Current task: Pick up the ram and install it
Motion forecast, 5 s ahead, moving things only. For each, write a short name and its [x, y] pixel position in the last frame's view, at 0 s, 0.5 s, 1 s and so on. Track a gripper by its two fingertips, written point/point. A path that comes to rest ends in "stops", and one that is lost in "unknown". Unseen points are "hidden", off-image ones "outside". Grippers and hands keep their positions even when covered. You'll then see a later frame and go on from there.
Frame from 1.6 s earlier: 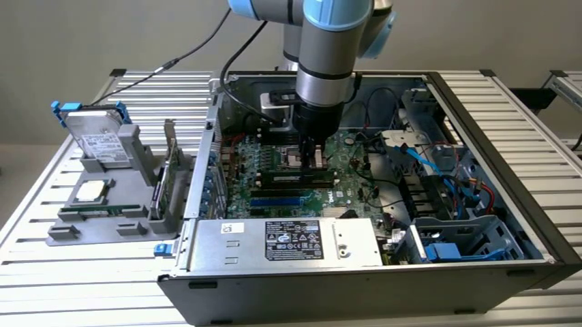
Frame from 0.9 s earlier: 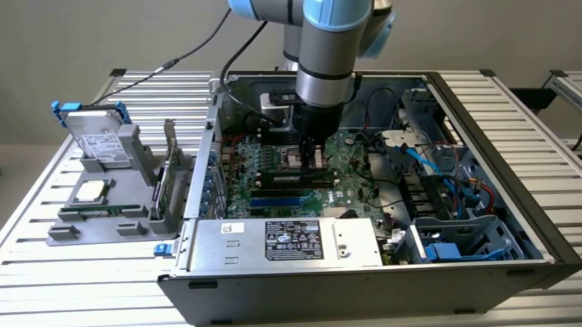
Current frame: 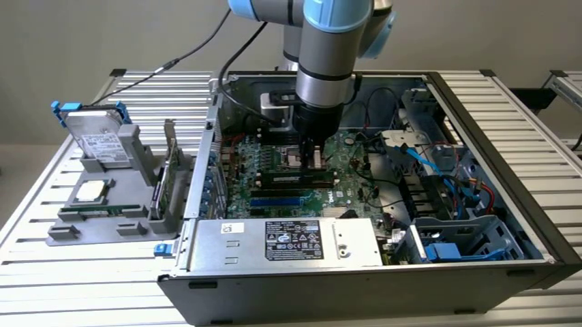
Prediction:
gripper: [305, 179]/[305, 180] [305, 179]/[305, 180] [305, 179]/[305, 180] [304, 179]/[305, 180] [304, 179]/[305, 181] [304, 180]/[305, 181] [304, 180]/[305, 181] [304, 179]/[305, 183] [304, 175]/[305, 186] [304, 169]/[306, 187] [304, 164]/[306, 183]

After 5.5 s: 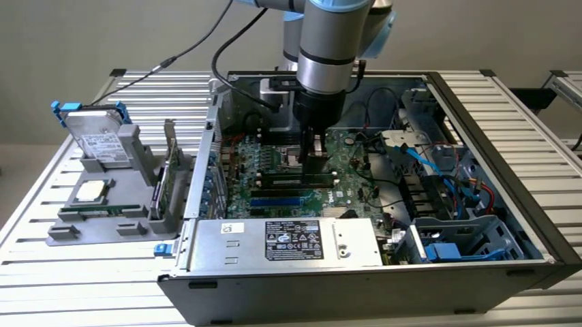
gripper: [304, 163]/[307, 180] [305, 168]/[306, 176] [305, 171]/[305, 172] [305, 172]/[305, 172] [305, 172]/[305, 172] [305, 172]/[305, 172] [310, 172]/[310, 172] [316, 172]/[316, 172] stops

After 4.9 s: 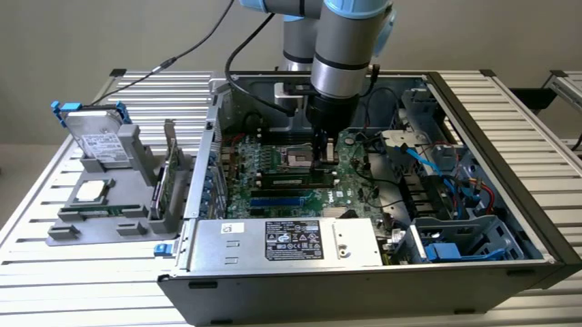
gripper: [316, 174]/[316, 174] [316, 175]/[316, 175] [316, 175]/[316, 175] [316, 176]/[316, 176] [316, 176]/[316, 176] [316, 176]/[316, 176] [315, 175]/[315, 175] [311, 174]/[311, 174] [306, 174]/[306, 174] [301, 174]/[301, 174] [294, 173]/[294, 173]

